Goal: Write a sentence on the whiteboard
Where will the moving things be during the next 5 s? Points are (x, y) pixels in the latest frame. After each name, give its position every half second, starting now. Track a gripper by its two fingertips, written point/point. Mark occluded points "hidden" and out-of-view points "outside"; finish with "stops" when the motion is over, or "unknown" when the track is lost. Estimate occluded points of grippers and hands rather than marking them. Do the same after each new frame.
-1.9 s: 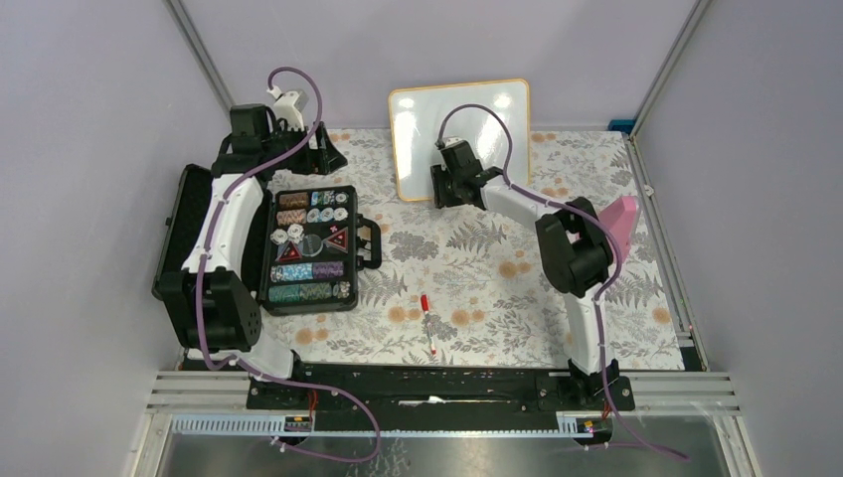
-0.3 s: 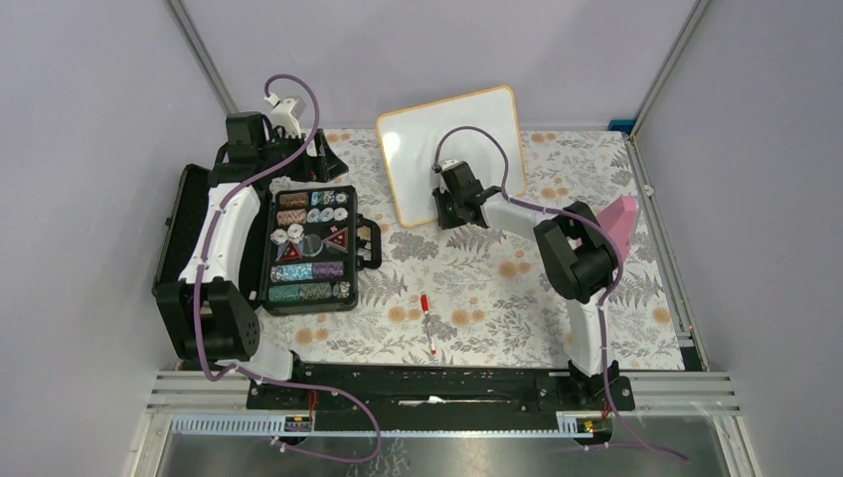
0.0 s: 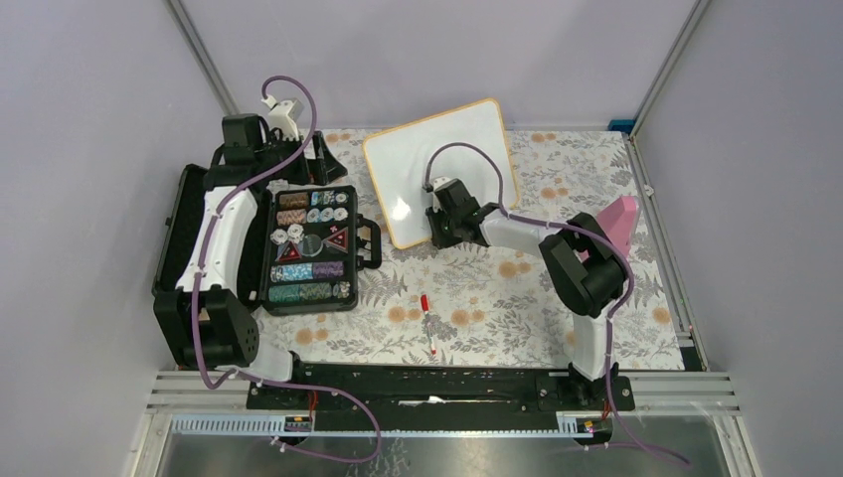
yellow-framed whiteboard: (443, 173) (428, 195) stops
white marker pen: (429, 327) (429, 327) (429, 327) (432, 324) (434, 322) (437, 318) (443, 305) (436, 305) (437, 316) (436, 308) (435, 265)
red marker cap: (424, 303) (424, 303) (424, 303) hidden hidden hidden (420, 292) (411, 287) hidden hidden (407, 253)
robot's left gripper: (317, 168)/(344, 169) (314, 170)/(343, 172) (314, 170)/(343, 172) (314, 176)/(344, 178) (314, 176)/(343, 178) (317, 176)/(346, 180) (348, 207)/(369, 228) (390, 259)/(389, 300) (411, 276)/(404, 304) (403, 300)/(402, 303) (400, 269)/(400, 272)
robot's right gripper: (434, 242)/(438, 241) (426, 267)/(429, 266) (421, 267)/(435, 259) (419, 334)/(428, 315) (424, 335)/(432, 319) (440, 322)/(441, 322) (437, 301)/(438, 300) (433, 305)/(433, 304) (429, 314)/(429, 313) (430, 309)/(430, 308) (444, 259)/(452, 249)

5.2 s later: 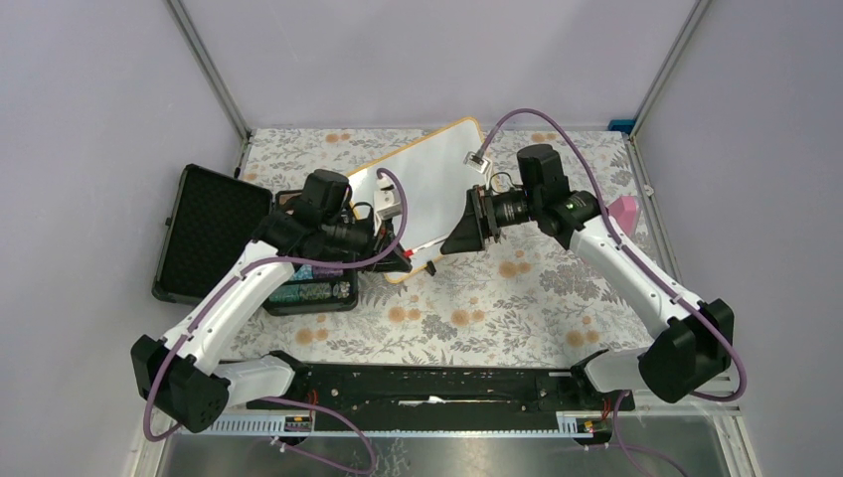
white marker pen: (435, 244) (437, 239) (439, 245) (441, 248) (443, 252) (444, 254) (450, 245) (469, 219) (509, 194) (549, 179) (549, 181)
red marker cap: (407, 253) (411, 251) (411, 256) (414, 259) (417, 263) (418, 265) (415, 269) (408, 276) hidden hidden hidden
robot's left gripper: (411, 263)/(412, 266) (418, 260)/(418, 262) (417, 266)/(418, 268) (421, 272)/(422, 274) (421, 274)/(421, 277) (420, 276)/(421, 279) (420, 277)/(420, 279) (411, 279)/(412, 281) (425, 313)/(425, 316) (455, 305)/(455, 309) (458, 297)/(460, 306)
robot's right gripper: (440, 250)/(447, 242) (433, 244)/(436, 242) (433, 249)/(437, 247) (432, 249)/(433, 248) (430, 255)/(432, 254) (431, 259)/(433, 257) (432, 259)/(433, 258) (464, 221)/(464, 221) (510, 190)/(510, 190) (543, 179)/(544, 179) (542, 181)/(542, 182)

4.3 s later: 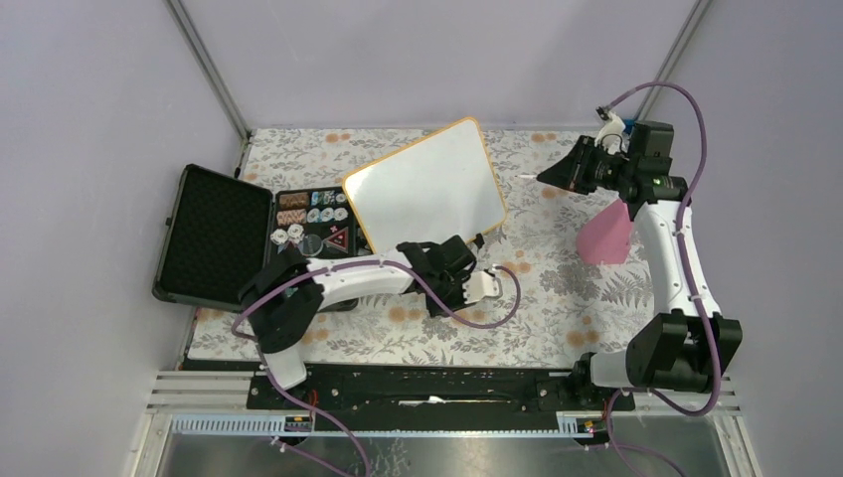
white marker pen: (549, 178) (549, 180) (549, 183) (540, 183) (501, 187) (473, 198) (468, 196) (435, 188) (416, 176) (413, 173) (411, 170)
robot's left gripper: (447, 310)/(447, 313) (457, 301)/(458, 307) (457, 293)/(460, 309) (455, 259)/(466, 290) (362, 200)/(384, 214) (344, 210)/(363, 215) (354, 200)/(359, 201) (362, 187)/(365, 189) (362, 183)/(368, 188) (339, 174)/(351, 183) (350, 180)/(358, 185)
robot's right gripper: (539, 177)/(540, 177) (541, 182)/(542, 182) (541, 181)/(542, 181) (536, 184)/(537, 184) (491, 186)/(492, 186) (470, 196)/(470, 196) (465, 199)/(466, 199) (426, 191)/(427, 190) (409, 176)/(410, 175) (408, 181)/(409, 181) (404, 171)/(405, 170)

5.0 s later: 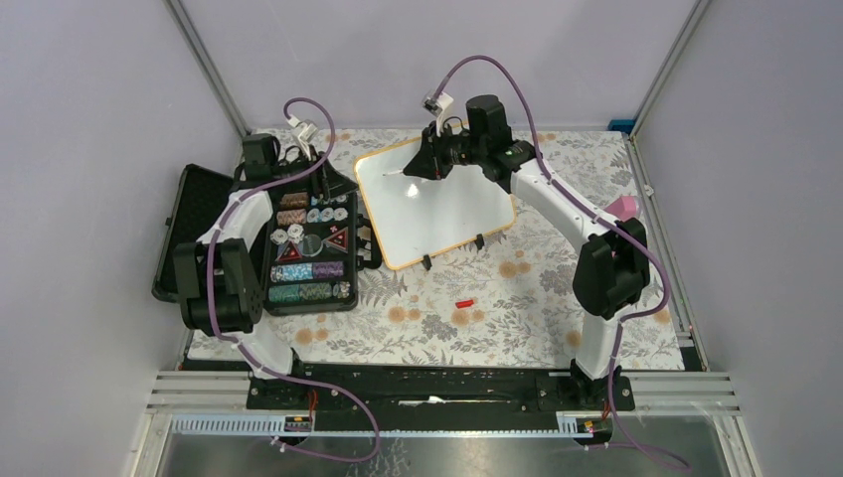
yellow-framed whiteboard: (435, 192) (435, 194) (435, 195) (435, 193) (436, 194) (437, 198) (445, 210) (450, 228) stops
white marker pen: (411, 170) (411, 176) (411, 181) (419, 180) (425, 180) (429, 183) (429, 186) (429, 186) (429, 187) (426, 203) (419, 214)
robot's left gripper: (351, 179)/(359, 184) (368, 188)/(368, 188) (368, 191)/(368, 191) (371, 197)/(375, 199) (381, 210)/(381, 210) (382, 221)/(382, 222) (382, 243)/(382, 243) (381, 247)/(377, 249) (352, 225)/(366, 227) (325, 178)/(351, 189) (360, 199)/(378, 208)
robot's right gripper: (404, 171)/(405, 170) (405, 171)/(406, 170) (406, 182)/(406, 181) (408, 183)/(409, 182) (427, 177)/(428, 176) (428, 181)/(428, 181) (428, 186)/(429, 185) (428, 185)/(429, 184) (430, 185)/(430, 184) (427, 199)/(428, 198) (413, 218)/(414, 216)

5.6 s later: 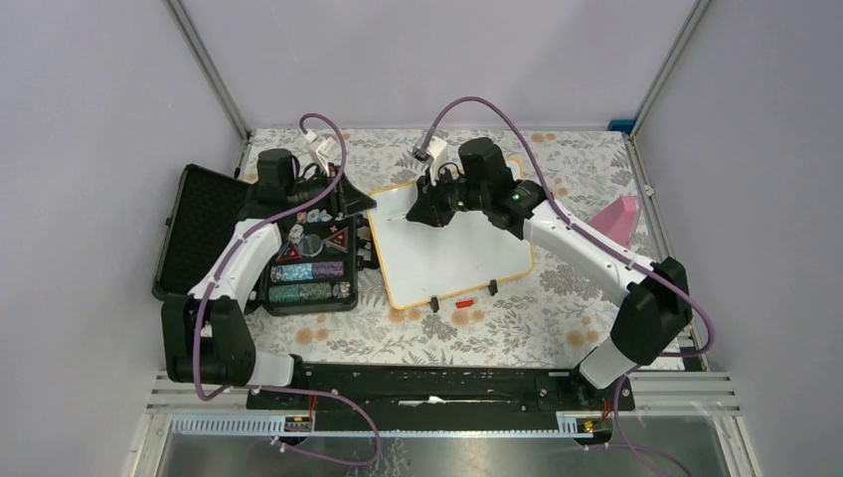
white marker pen: (414, 215) (410, 206) (410, 206) (410, 207) (405, 210) (405, 215) (408, 221) (412, 225) (412, 229) (408, 233) (413, 225)
robot's right gripper: (408, 215)/(409, 214) (404, 205)/(405, 204) (405, 205)/(406, 204) (405, 207)/(406, 206) (398, 210)/(399, 209) (398, 219)/(399, 218) (404, 219)/(405, 218) (408, 224)/(409, 222) (407, 229)/(407, 227) (400, 236)/(400, 234) (409, 223)/(410, 222)

